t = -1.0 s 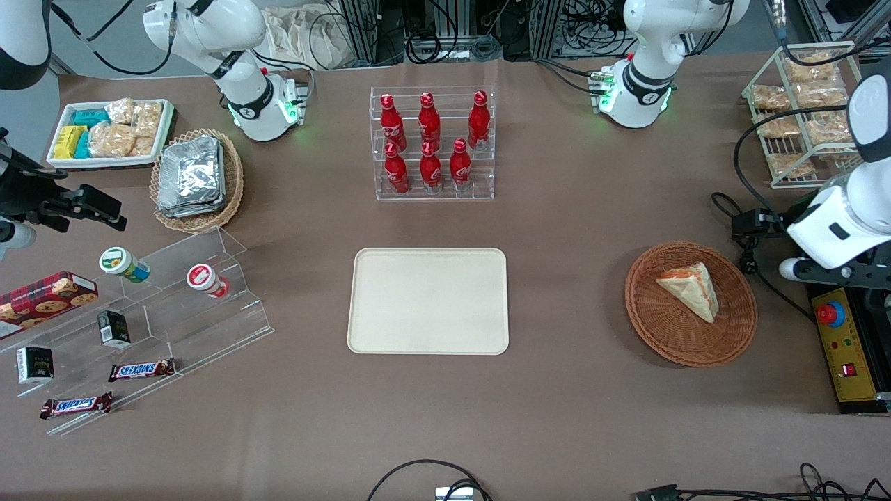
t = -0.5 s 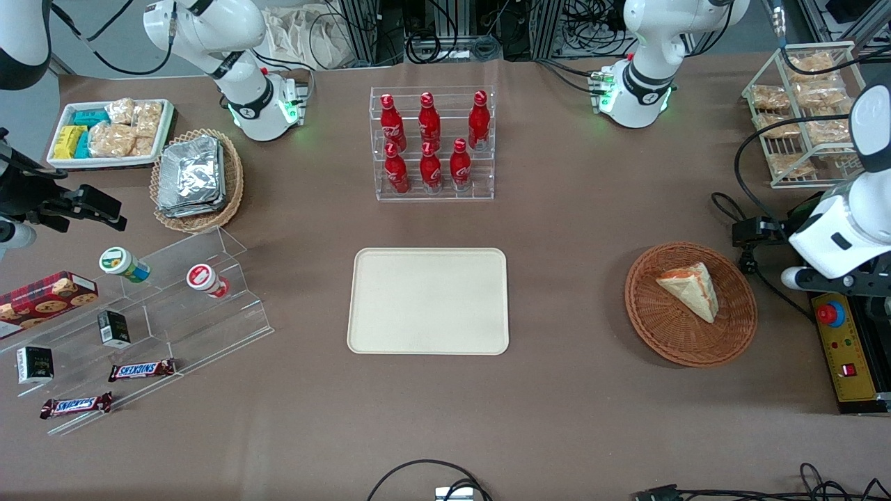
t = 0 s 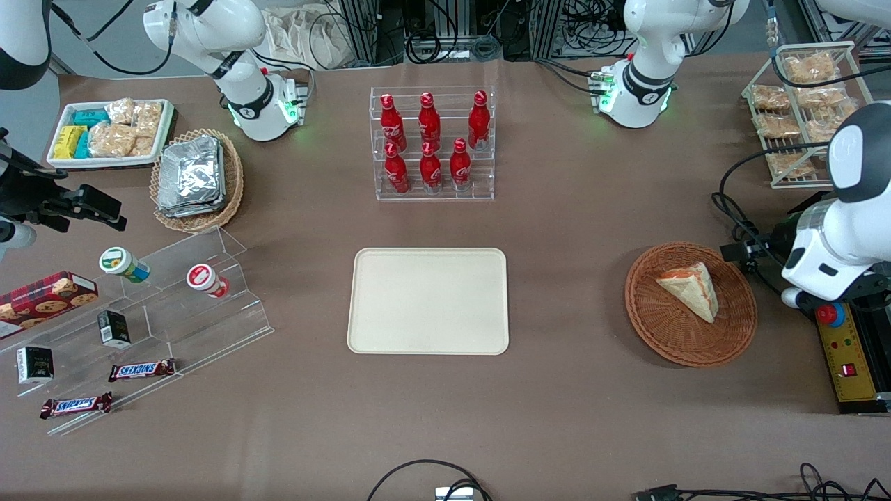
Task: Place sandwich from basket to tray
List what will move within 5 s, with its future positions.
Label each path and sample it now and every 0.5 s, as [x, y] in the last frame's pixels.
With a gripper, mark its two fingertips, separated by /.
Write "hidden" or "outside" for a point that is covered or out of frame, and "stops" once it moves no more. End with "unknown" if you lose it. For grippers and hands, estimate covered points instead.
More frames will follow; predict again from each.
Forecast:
wrapped triangular sandwich: [692, 289] [692, 289] [692, 289] [692, 290] [694, 293] [699, 298] [616, 297] [503, 317] [480, 309] stops
gripper: [725, 253]/[774, 240] [705, 284]/[735, 255] [685, 285]/[706, 255] [684, 293]/[700, 261] [689, 291]/[695, 276] [700, 287]/[706, 281] [625, 280]/[634, 277] [508, 300]/[516, 298] [478, 295]/[486, 294] [480, 308]/[516, 300] [581, 298]/[628, 283]

